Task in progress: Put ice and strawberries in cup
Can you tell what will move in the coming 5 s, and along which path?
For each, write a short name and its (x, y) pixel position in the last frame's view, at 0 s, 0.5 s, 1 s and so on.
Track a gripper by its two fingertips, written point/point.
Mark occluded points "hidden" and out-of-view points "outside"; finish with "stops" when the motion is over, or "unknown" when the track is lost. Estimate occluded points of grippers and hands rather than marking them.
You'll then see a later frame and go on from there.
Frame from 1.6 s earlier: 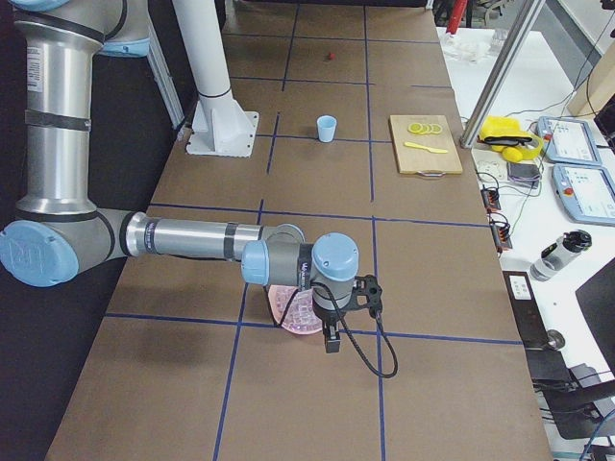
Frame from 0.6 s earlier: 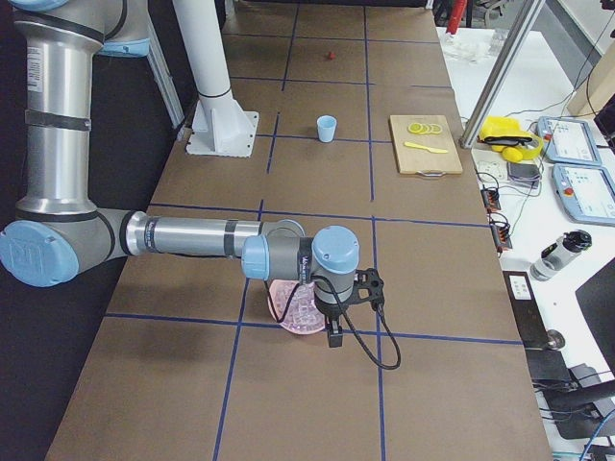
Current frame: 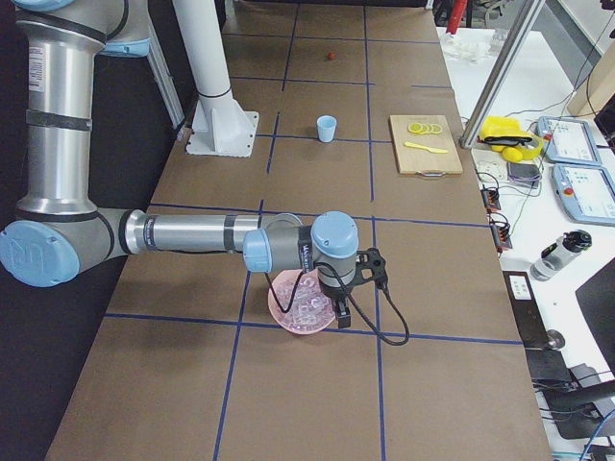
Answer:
black two-finger gripper: (345, 327)/(343, 314) (344, 308)/(343, 297) (341, 297)/(341, 286) (332, 303)/(332, 292) (327, 306)/(327, 296) (325, 308)/(326, 298) (325, 310)/(326, 300) (324, 312)/(325, 302) (323, 313)/(325, 304) (323, 308)/(325, 301) (324, 303)/(326, 297)

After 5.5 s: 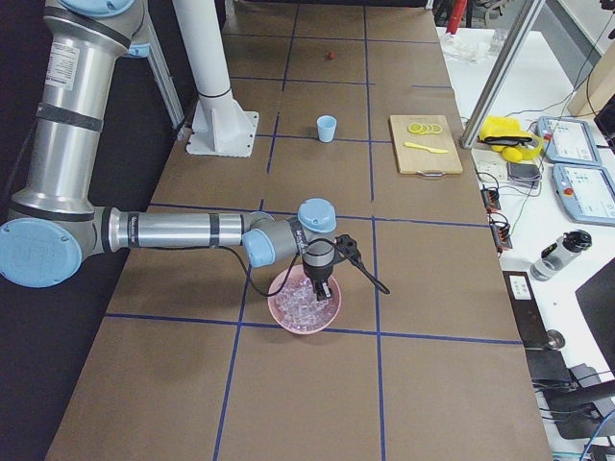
clear ice cube: (326, 295) (342, 248) (358, 202) (352, 167) (336, 137) (322, 110) (323, 113) hidden hidden hidden hidden
black two-finger gripper: (324, 299)/(327, 293) (341, 251)/(343, 247) (357, 204)/(358, 200) (351, 169)/(352, 165) (335, 138)/(337, 135) (320, 111)/(323, 108) (321, 114)/(324, 111) (321, 116)/(324, 112) (322, 119)/(325, 114) (326, 132)/(329, 126) (333, 151)/(334, 144)

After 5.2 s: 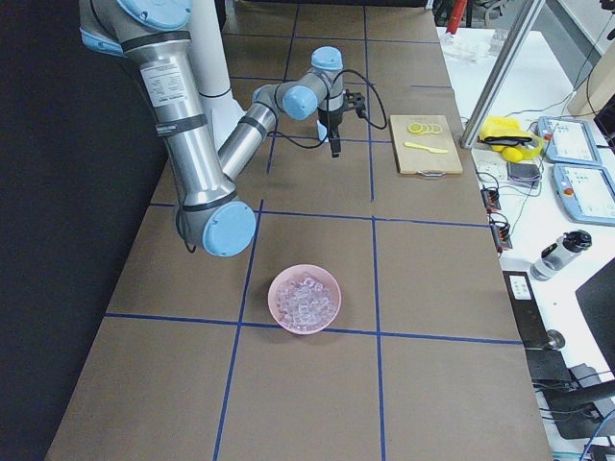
black two-finger gripper: (335, 158)/(336, 151) (335, 213)/(341, 205) (329, 244)/(335, 236) (321, 272)/(327, 264) (313, 300)/(319, 291) (309, 301)/(316, 292) (306, 301)/(313, 293) (305, 303)/(312, 296) (305, 302)/(311, 295) (306, 298)/(312, 293) (306, 295)/(312, 290)

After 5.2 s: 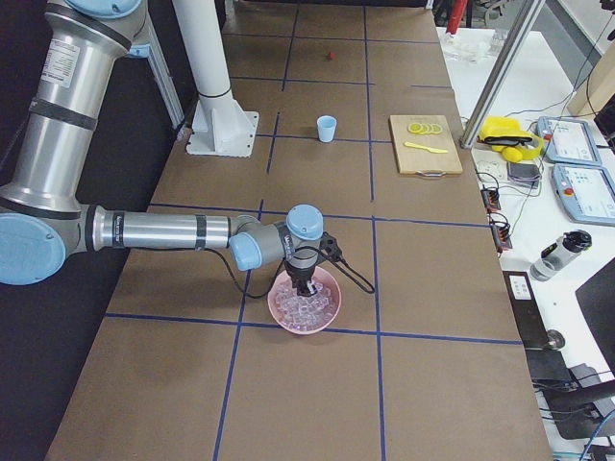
clear ice cube: (309, 290) (321, 266) (329, 214) (337, 158) (337, 129) (330, 124) (324, 118) hidden hidden hidden hidden
black two-finger gripper: (307, 294)/(312, 289) (318, 270)/(324, 265) (327, 218)/(331, 213) (335, 161)/(338, 157) (335, 132)/(338, 128) (328, 126)/(331, 122) (322, 120)/(325, 116) (322, 121)/(324, 117) (325, 126)/(326, 120) (340, 157)/(342, 151) (336, 203)/(340, 197)

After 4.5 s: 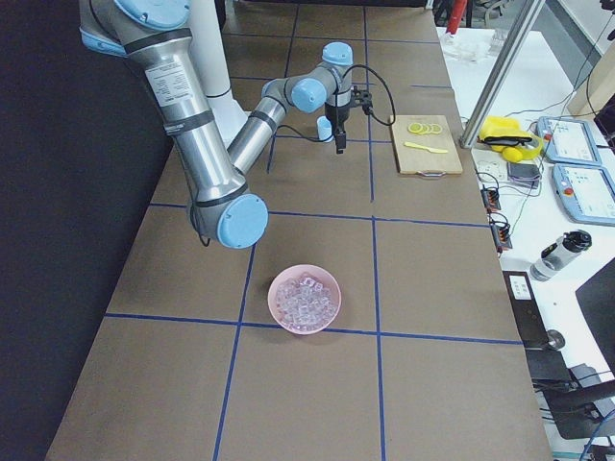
black two-finger gripper: (340, 154)/(342, 147) (336, 200)/(340, 193) (332, 246)/(338, 239) (326, 278)/(332, 271) (318, 305)/(324, 297) (315, 307)/(321, 300) (312, 309)/(318, 302) (312, 310)/(318, 302) (309, 316)/(315, 308) stops

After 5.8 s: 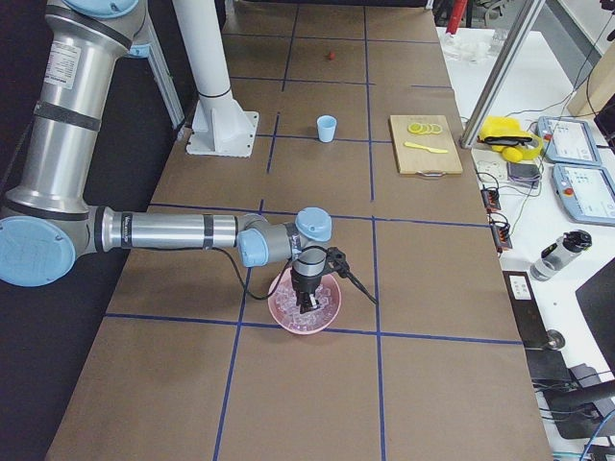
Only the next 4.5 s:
clear ice cube: (309, 307) (322, 258) (335, 208) (345, 161) (334, 130) hidden hidden hidden hidden hidden
black two-finger gripper: (307, 311)/(312, 306) (320, 261)/(324, 257) (333, 212)/(336, 208) (343, 164)/(346, 160) (333, 133)/(335, 129) (328, 122)/(329, 118) (325, 121)/(326, 116) (322, 120)/(323, 115) (343, 135)/(345, 129) (367, 153)/(370, 146)

